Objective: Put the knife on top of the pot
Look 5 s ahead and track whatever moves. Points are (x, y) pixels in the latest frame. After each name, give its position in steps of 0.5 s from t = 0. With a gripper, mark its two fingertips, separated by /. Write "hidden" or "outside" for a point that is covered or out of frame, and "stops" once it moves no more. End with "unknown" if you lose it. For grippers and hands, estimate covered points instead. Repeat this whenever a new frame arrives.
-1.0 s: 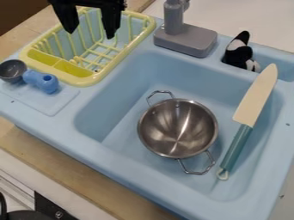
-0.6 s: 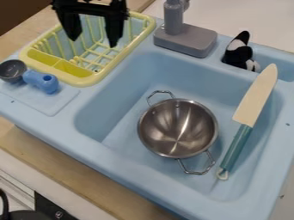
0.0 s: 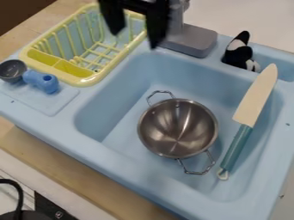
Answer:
toy knife with teal handle: (248, 118) (248, 118) (248, 118) (248, 118) (248, 118) (248, 118) (249, 117) (254, 114) (264, 99) (249, 92) (221, 94)
black robot gripper: (115, 34)/(153, 48) (172, 60)/(206, 80) (199, 78)/(230, 101) (226, 96)/(254, 121) (231, 102)/(259, 126) (232, 111)/(257, 131) (237, 113)/(257, 131) (246, 112)/(260, 127) (260, 98)/(270, 110) (246, 91)/(257, 100) (217, 91)/(229, 99)

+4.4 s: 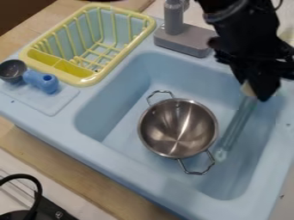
toy knife with teal handle: (255, 91) (227, 94) (198, 97) (178, 100) (181, 102) (180, 113) (176, 121) (172, 127) (170, 130) stops
steel pot with two handles: (178, 129) (178, 128) (179, 127) (180, 126) (178, 124) stops
black robot gripper: (252, 90)/(263, 100) (223, 91)/(235, 99) (195, 92)/(207, 97) (175, 95)/(187, 98) (177, 98)/(189, 100) (174, 111)/(187, 111) (167, 117)/(186, 115) (159, 120)/(185, 116) (152, 115)/(183, 111) (145, 98)/(180, 98) (138, 82)/(177, 85)

